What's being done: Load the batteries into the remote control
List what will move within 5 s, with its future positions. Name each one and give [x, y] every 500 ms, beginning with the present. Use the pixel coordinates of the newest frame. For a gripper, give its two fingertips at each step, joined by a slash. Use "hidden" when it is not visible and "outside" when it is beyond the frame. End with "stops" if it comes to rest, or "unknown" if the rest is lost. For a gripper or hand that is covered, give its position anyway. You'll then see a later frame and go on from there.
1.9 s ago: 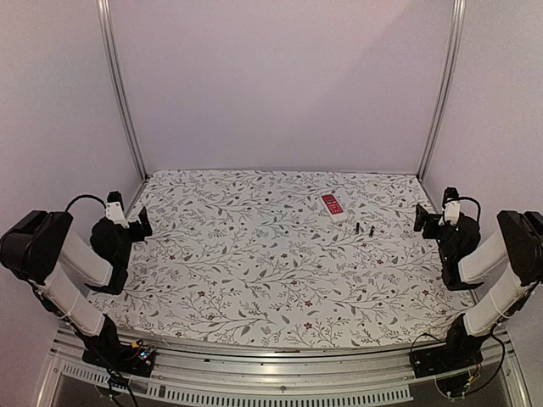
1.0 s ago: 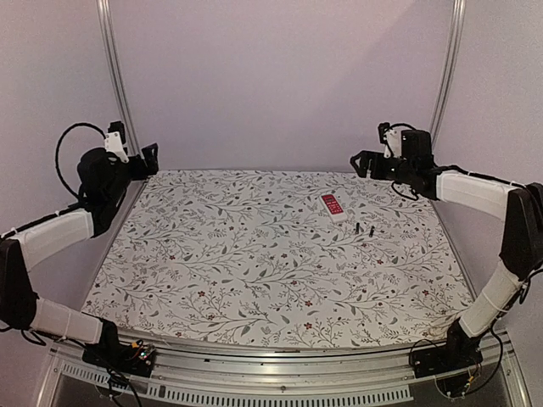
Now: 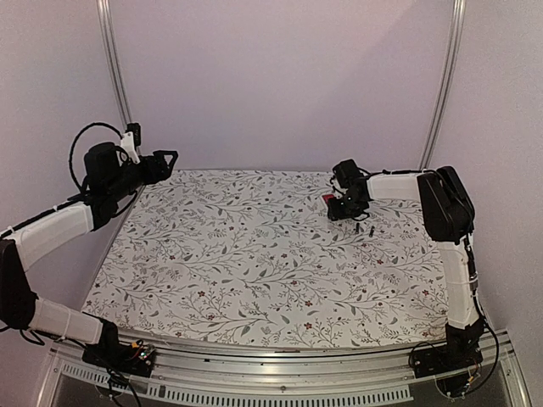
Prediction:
white remote control with red face: [334, 207] [310, 188] [276, 156] [266, 182] [260, 199] [261, 202] [265, 201] [269, 201] [269, 210] [269, 218] [269, 212]
white battery cover: hidden hidden hidden hidden hidden hidden hidden [291, 192] [291, 199] [290, 206] [290, 201]
robot's left gripper: [156, 159]/[177, 155] [165, 156]/[183, 157] [183, 146]/[202, 187] [235, 175]/[241, 215] [244, 180]/[245, 202] [245, 190]/[244, 201] [241, 195]/[242, 200] [248, 211]/[249, 216] [252, 225]/[253, 229] [249, 226]/[250, 231] [237, 196]/[246, 233]
robot's right gripper: [331, 215]/[344, 213] [312, 201]/[325, 196] [288, 178]/[295, 167] [280, 206]/[288, 193] [274, 219]/[281, 206] [272, 222]/[279, 209] [271, 224]/[282, 198] [293, 202]/[301, 168] [281, 211]/[282, 197] [281, 213]/[281, 208] [278, 209]/[280, 204]

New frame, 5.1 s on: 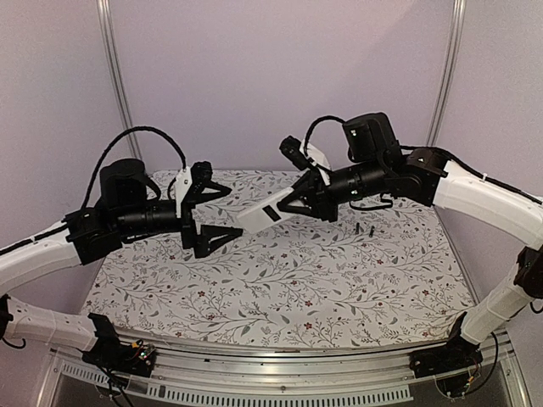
white remote control with red face: [269, 211] [261, 176] [254, 140] [249, 139] [250, 148] [251, 159] [251, 161] [249, 153] [240, 147] [225, 146] [215, 140]
white battery cover: [290, 200] [289, 171] [287, 141] [282, 140] [278, 153] [276, 168] [274, 172] [271, 169] [263, 163] [252, 161] [245, 154]
robot's left gripper: [230, 192]/[241, 231] [209, 159]/[224, 185] [227, 139]/[230, 157] [233, 136]/[233, 138] [237, 130]/[239, 130] [242, 155]/[244, 155] [241, 156]/[243, 156] [228, 158]/[239, 158] [237, 148]/[245, 147] [231, 147]/[233, 146] [215, 129]/[217, 129]
robot's right gripper: [278, 206]/[280, 202] [276, 149]/[277, 146] [273, 132]/[274, 129] [269, 142]/[269, 137] [293, 170]/[314, 130] [265, 192]/[280, 143] [261, 185]/[268, 159] [255, 181]/[265, 159] [247, 182]/[259, 161] [238, 196]/[261, 158] [243, 157]/[262, 147]

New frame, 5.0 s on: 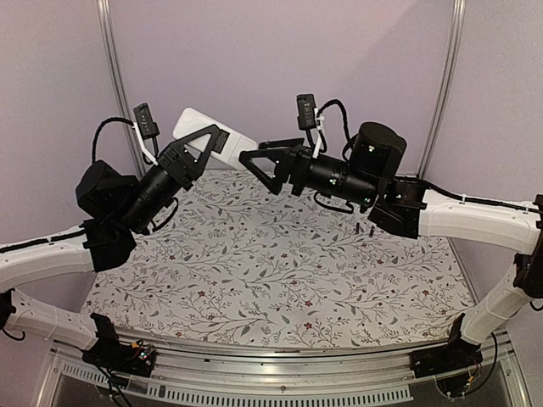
white remote control with red face: [215, 139] [213, 138] [209, 138] [210, 140] [211, 141] [208, 137] [208, 136] [210, 136] [202, 143] [189, 154] [180, 160]
white battery cover: [244, 153] [243, 153] [240, 153] [243, 155] [245, 156] [241, 151] [241, 150] [243, 149] [260, 137] hidden hidden
robot's left gripper: [215, 128]/[216, 128] [215, 130]/[216, 129] [211, 129]/[211, 129] [207, 126]/[207, 125] [211, 129]/[211, 129] [206, 124]/[207, 124] [207, 125]/[208, 125] [210, 125]/[211, 124] [204, 129]/[205, 128] [190, 149]/[192, 149] [179, 152]/[181, 152]
robot's right gripper: [241, 156]/[260, 147] [233, 145]/[238, 145] [233, 148]/[236, 147] [236, 154]/[237, 153] [240, 161]/[242, 158] [241, 156]/[243, 155] [244, 158]/[245, 157] [245, 152]/[245, 152] [250, 151]/[250, 151] [295, 169]/[295, 169] [322, 262]/[323, 261]

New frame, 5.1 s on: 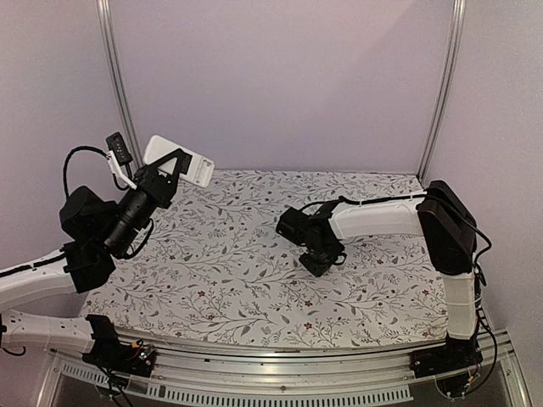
white remote control with red face: [179, 161] [180, 162] [191, 166] [199, 170] [201, 172] [241, 239] [268, 296] [273, 303] stops
robot's left gripper: [179, 152]/[181, 152] [178, 152]/[180, 151] [191, 158]/[194, 158] [205, 163]/[207, 162] [205, 162]/[207, 162] [148, 155]/[171, 149] [146, 168]/[176, 165] [141, 170]/[172, 166] [154, 172]/[185, 176] [260, 262]/[261, 300] [270, 283]/[262, 315]
robot's right gripper: [324, 262]/[325, 262] [315, 270]/[331, 255] [258, 183]/[284, 142] [209, 206]/[227, 159] [207, 188]/[219, 165] [251, 253]/[256, 231] [282, 312]/[283, 294] [282, 316]/[285, 294] [275, 297]/[280, 270] [328, 222]/[350, 221] [344, 232]/[366, 234]

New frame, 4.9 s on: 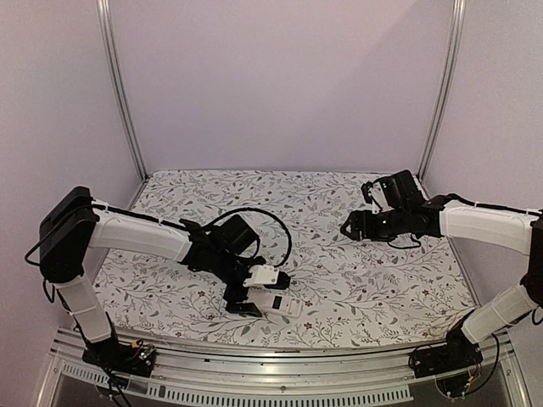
small black battery: hidden hidden hidden [372, 231] [372, 231] [372, 231] [373, 231] [343, 213] [325, 236] [331, 261] [331, 262]
robot's left gripper: [268, 282]/[260, 315] [267, 289]/[262, 316] [272, 297]/[271, 316] [273, 294]/[274, 320] [262, 238]/[274, 268] [255, 220]/[270, 250] [255, 220]/[270, 250] [253, 218]/[268, 249] [264, 264]/[267, 300] [264, 289]/[264, 323] [267, 298]/[270, 323]
robot's right gripper: [341, 230]/[364, 232] [349, 227]/[372, 229] [351, 225]/[374, 228] [366, 224]/[386, 228] [373, 214]/[386, 219] [371, 228]/[381, 230] [375, 229]/[375, 229] [348, 211]/[349, 211] [322, 225]/[322, 224] [327, 258]/[328, 258] [328, 258]/[329, 258]

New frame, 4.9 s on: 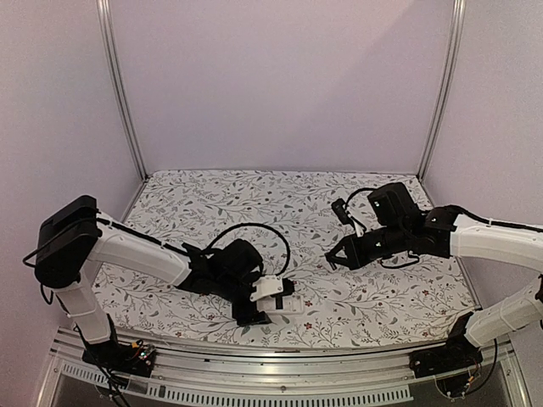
small black battery: [331, 262] [331, 265] [330, 275] [315, 295] [307, 304] [306, 304] stops
robot's right gripper: [328, 258]/[329, 257] [331, 259]/[332, 259] [327, 272]/[328, 271] [312, 293]/[312, 293] [304, 303]/[305, 303] [304, 302]/[304, 302] [301, 302]/[305, 301] [300, 301]/[305, 299] [303, 301]/[313, 297] [304, 304]/[313, 300] [304, 305]/[309, 303]

